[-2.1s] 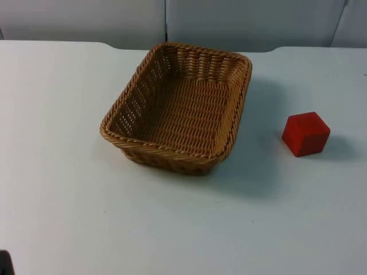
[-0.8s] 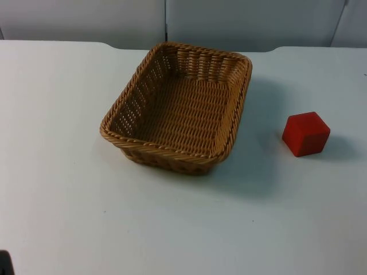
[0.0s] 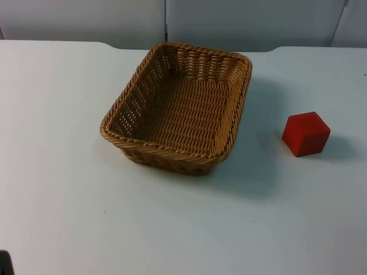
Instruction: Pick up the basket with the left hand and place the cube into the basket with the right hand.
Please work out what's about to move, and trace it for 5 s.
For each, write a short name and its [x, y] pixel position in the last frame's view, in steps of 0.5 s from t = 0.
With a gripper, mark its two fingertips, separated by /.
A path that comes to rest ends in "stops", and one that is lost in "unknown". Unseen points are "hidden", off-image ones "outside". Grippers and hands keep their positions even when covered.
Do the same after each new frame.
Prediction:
brown wicker basket: [177, 108] [177, 108] [177, 108] [177, 108] [177, 108] [177, 108] [177, 106] [173, 94] [159, 82] [154, 74] [150, 65]
left gripper: outside [44, 88]/[40, 93] [75, 86]/[71, 91] [73, 71]/[66, 76] [95, 94]/[47, 110] [120, 109]/[73, 122] [134, 116]/[97, 120] [118, 106]/[107, 106] [101, 92]/[89, 94] [97, 86]/[86, 88] [93, 80]/[83, 82]

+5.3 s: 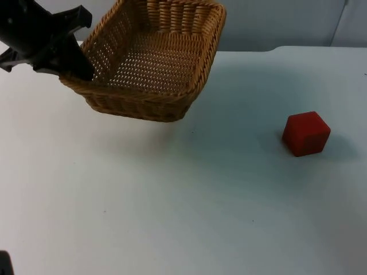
brown wicker basket: [147, 60] [148, 60] [149, 61] [149, 61] [149, 61] [149, 61] [149, 61] [151, 64] [157, 88] [163, 116] [164, 116]
red cube: [306, 134] [306, 134] [306, 134] [306, 134] [306, 134] hidden hidden [157, 28] [168, 84] [177, 118] [182, 121]
left gripper: [91, 76]/[81, 78] [91, 77]/[81, 78] [92, 77]/[82, 79] [92, 77]/[82, 79] [92, 77]/[82, 79] [92, 77]/[82, 79] [92, 77]/[82, 79] [93, 79]/[83, 81] [100, 79]/[84, 85] [107, 75]/[82, 89] [101, 81]/[75, 92]
right gripper: outside outside [332, 98]/[363, 92] [309, 121]/[344, 111] [296, 138]/[327, 128] outside outside [158, 10]/[193, 2] [181, 8]/[222, 2] outside outside

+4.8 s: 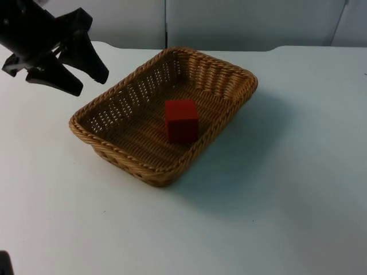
left gripper: [105, 78]/[79, 91] [94, 85]/[68, 93] [90, 105]/[73, 110] outside outside outside outside outside outside outside outside

